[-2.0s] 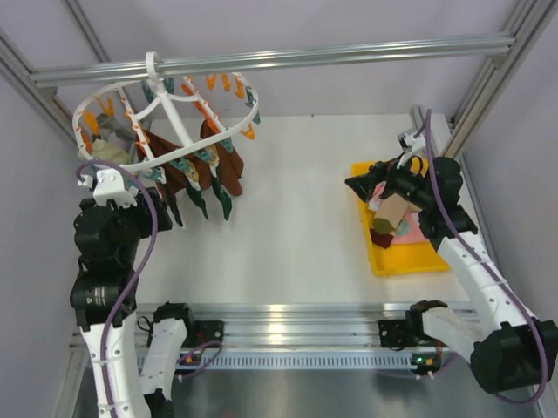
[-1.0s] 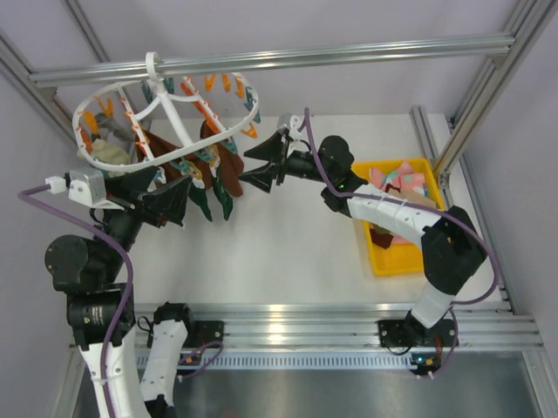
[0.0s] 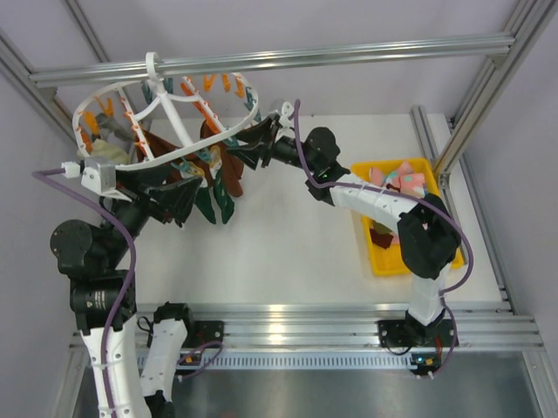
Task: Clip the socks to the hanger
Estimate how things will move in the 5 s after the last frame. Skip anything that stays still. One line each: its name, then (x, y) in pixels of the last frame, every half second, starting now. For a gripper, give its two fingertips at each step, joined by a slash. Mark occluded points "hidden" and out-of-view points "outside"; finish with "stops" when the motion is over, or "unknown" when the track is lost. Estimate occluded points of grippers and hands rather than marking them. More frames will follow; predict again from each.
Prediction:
robot's left gripper: (170, 164)/(198, 174) (189, 180)/(210, 186) (189, 177)/(206, 177) (200, 167)/(214, 166) (199, 159)/(213, 156) (200, 158)/(212, 154) (201, 157)/(211, 154) (208, 153)/(209, 153) (211, 154)/(212, 153) (218, 149)/(227, 148) (207, 155)/(219, 153)
robot's right gripper: (226, 149)/(231, 136) (220, 154)/(221, 153) (216, 160)/(217, 159) (214, 162)/(214, 161) (214, 163)/(214, 161) (214, 163)/(215, 162) (214, 163)/(214, 162) (217, 161)/(217, 160) stops

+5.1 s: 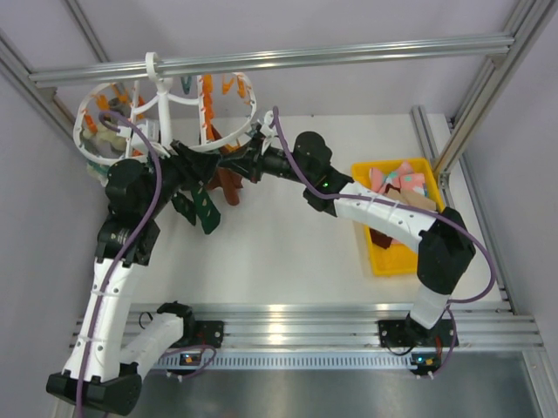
robot's left gripper: (204, 157)/(218, 154) (203, 158)/(217, 153) (206, 157)/(218, 152) (206, 157)/(219, 150) (208, 154)/(218, 149) (213, 153)/(218, 150) (218, 151)/(223, 148) (214, 152)/(219, 149) (183, 154)/(202, 149) (150, 152)/(172, 142) (151, 176)/(172, 165)
robot's right gripper: (219, 160)/(219, 159) (219, 162)/(219, 161) (219, 162)/(219, 161) (219, 162)/(220, 161) (218, 161)/(219, 160) (217, 165)/(221, 158) (218, 165)/(224, 153) (218, 159)/(219, 157) (210, 162)/(210, 159) (186, 167)/(187, 164) (177, 171)/(179, 169)

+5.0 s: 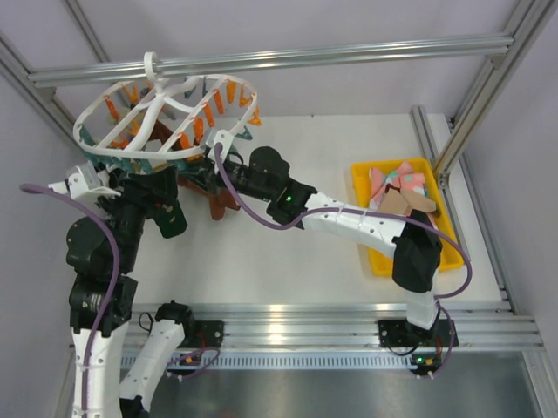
robot's left gripper: (151, 176)/(172, 165) (170, 174)/(189, 165) (176, 165)/(191, 158) (177, 163)/(191, 156) (185, 156)/(186, 155) (185, 154)/(188, 153) (188, 154)/(191, 152) stops
robot's right gripper: (177, 171)/(179, 169) (180, 173)/(181, 171) (182, 172)/(183, 169) (183, 171)/(185, 168) (184, 179)/(188, 167) (214, 216)/(220, 190) (327, 202)/(344, 177) (396, 190)/(419, 185) (405, 168)/(422, 172) (407, 177)/(424, 179) (409, 187)/(413, 188)

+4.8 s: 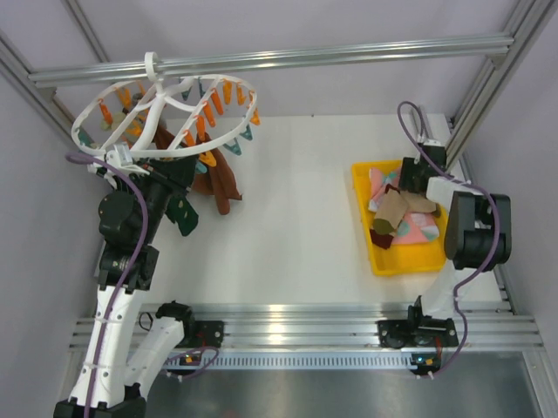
pink patterned sock: (413, 212) (413, 212) (413, 212) (413, 211) (415, 202) (425, 184) (414, 199) (403, 225) (401, 226) (401, 226) (413, 203)
tan sock with olive toe: (418, 202) (418, 201) (418, 201) (417, 200) (413, 194) (400, 200) (395, 211) stops
robot's right gripper: (403, 185)/(420, 187) (411, 185)/(412, 185) (409, 180)/(420, 180) (409, 188)/(411, 188) (419, 166)/(419, 166) (440, 152)/(441, 152) (397, 186)/(398, 185) (377, 219)/(381, 212) (388, 211)/(405, 193) (389, 221)/(400, 211) (402, 198)/(402, 197)

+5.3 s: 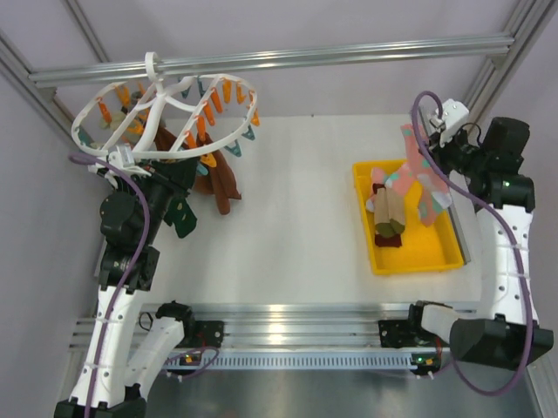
pink patterned sock: (426, 176) (354, 185) (301, 196) (267, 204) (252, 203) (249, 201) (248, 201) (252, 200) (258, 199) (255, 219) (255, 212)
robot's left gripper: (192, 157)/(195, 156) (195, 157)/(198, 156) (199, 157)/(202, 156) (202, 159)/(204, 157) (204, 158)/(206, 157) (205, 158)/(208, 157) stops
robot's right gripper: (420, 147)/(421, 147) (341, 153)/(342, 152) (279, 172)/(280, 172) (252, 187)/(252, 186) (243, 179)/(243, 178) (241, 181)/(242, 180) (241, 178)/(241, 177) (236, 197)/(236, 196) (243, 179)/(244, 178) (240, 203)/(240, 202) (240, 193)/(240, 192)

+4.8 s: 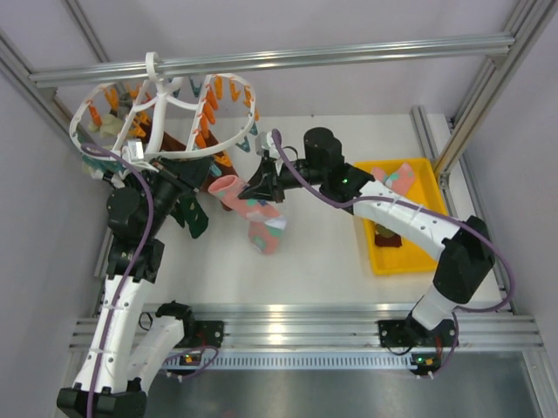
pink patterned sock: (253, 212) (258, 210) (256, 206) (258, 210) (258, 209) (253, 197) (252, 191) (250, 188) (249, 187) (247, 197) (225, 215)
robot's left gripper: (209, 157)/(211, 157) (209, 158)/(212, 157) (210, 158)/(212, 157) (210, 158)/(212, 157) (210, 158)/(212, 157) (211, 158)/(213, 157) (211, 158)/(213, 157) (211, 158)/(214, 157) (208, 161)/(216, 159) (208, 163)/(219, 160) (185, 187)/(203, 189)
robot's right gripper: (239, 194)/(239, 193) (244, 188)/(244, 187) (243, 189)/(243, 188) (245, 191)/(245, 190) (245, 191)/(245, 190) (241, 178)/(241, 177) (240, 175)/(240, 174) (237, 168)/(237, 167) (237, 168)/(237, 167) (237, 178)/(237, 177) (212, 197)/(213, 196)

